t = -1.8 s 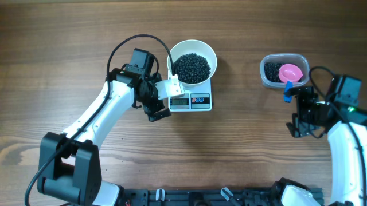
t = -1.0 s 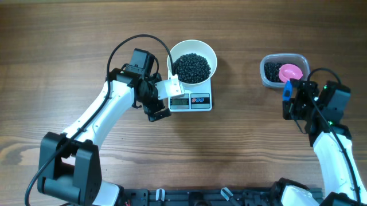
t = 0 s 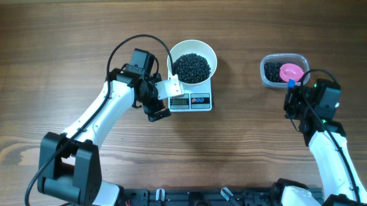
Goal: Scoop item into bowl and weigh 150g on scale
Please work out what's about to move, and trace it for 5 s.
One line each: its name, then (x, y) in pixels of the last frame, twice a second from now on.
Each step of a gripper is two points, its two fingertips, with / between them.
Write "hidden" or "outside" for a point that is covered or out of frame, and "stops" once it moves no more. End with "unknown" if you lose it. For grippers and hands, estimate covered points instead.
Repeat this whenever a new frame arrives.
pink scoop with blue handle: (291, 77) (292, 76) (288, 68) (309, 50) (284, 0) (211, 23) (215, 18) (206, 35) (201, 48) (196, 54) (191, 62)
robot's right gripper: (290, 89)/(288, 94) (295, 83)/(294, 86) (292, 79)/(293, 81) (314, 63)/(316, 64) (283, 12)/(285, 12) (229, 34)/(231, 34) (243, 9)/(245, 9) (219, 41)/(221, 39) (208, 55)/(210, 53) (209, 57)/(211, 55) (206, 67)/(208, 65)

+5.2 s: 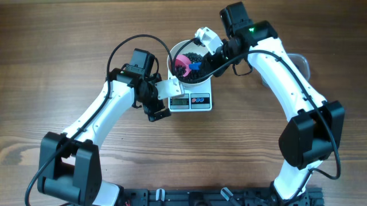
pink scoop with blue handle: (186, 65) (192, 54) (194, 49) (202, 45) (206, 39) (203, 34) (205, 34) (209, 36) (207, 36) stops
robot's right gripper: (201, 68)/(203, 67) (212, 58)/(213, 57) (212, 54)/(213, 54) (217, 53)/(218, 52) (226, 40)/(228, 39) (220, 41)/(222, 40) (223, 47)/(225, 45) (227, 46)/(229, 45) (223, 44)/(224, 43) stops

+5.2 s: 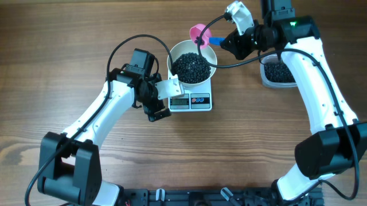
pink scoop with blue handle: (205, 37) (204, 39) (204, 41) (205, 38) (218, 25) (239, 14) (217, 13) (193, 45) (196, 56) stops
robot's right gripper: (222, 45)/(224, 43) (221, 48)/(223, 46) (221, 48)/(222, 46) (222, 46)/(224, 45) (237, 32)/(238, 32) (264, 24)/(265, 26) (232, 25)/(233, 25) (210, 52)/(212, 51) (210, 59)/(212, 59) stops

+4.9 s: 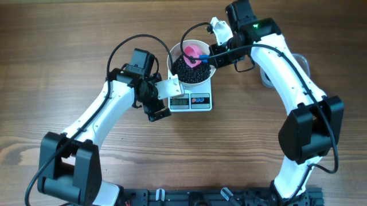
pink scoop with blue handle: (196, 56) (190, 59) (190, 55) (199, 45) (210, 32) (209, 33) (202, 37) (199, 40) (205, 35) (211, 29) (232, 26)
robot's right gripper: (210, 61)/(212, 61) (200, 66)/(202, 66) (205, 63)/(206, 63) (218, 47)/(220, 46) (224, 42)/(226, 41) (224, 42)/(226, 41) (211, 49)/(213, 48) (215, 48)/(216, 47) (219, 42)/(221, 40) (214, 42)/(215, 41) (249, 37)/(250, 38)

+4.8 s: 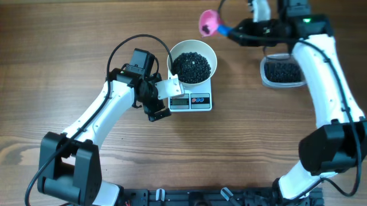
pink scoop with blue handle: (214, 25) (234, 23) (222, 22) (243, 37) (292, 60) (290, 68) (289, 73) (288, 76) (287, 80) stops
robot's right gripper: (230, 35)/(232, 36) (261, 34)/(263, 35) (221, 36)/(222, 36) (277, 46)/(278, 48) (306, 63)/(307, 65) (302, 58)/(307, 69) (318, 50)/(322, 60) (291, 71)/(291, 72) (288, 62)/(288, 63) (290, 34)/(302, 60) (292, 35)/(305, 60)

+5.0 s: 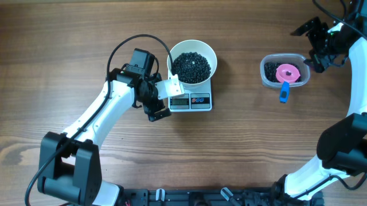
robot's right gripper: (292, 35)/(305, 60) (294, 32)/(306, 57) (295, 28)/(308, 54) (302, 1)/(316, 22) outside outside outside (343, 5)/outside (322, 42)/(357, 49) (310, 89)/(343, 89) (312, 102)/(340, 100)

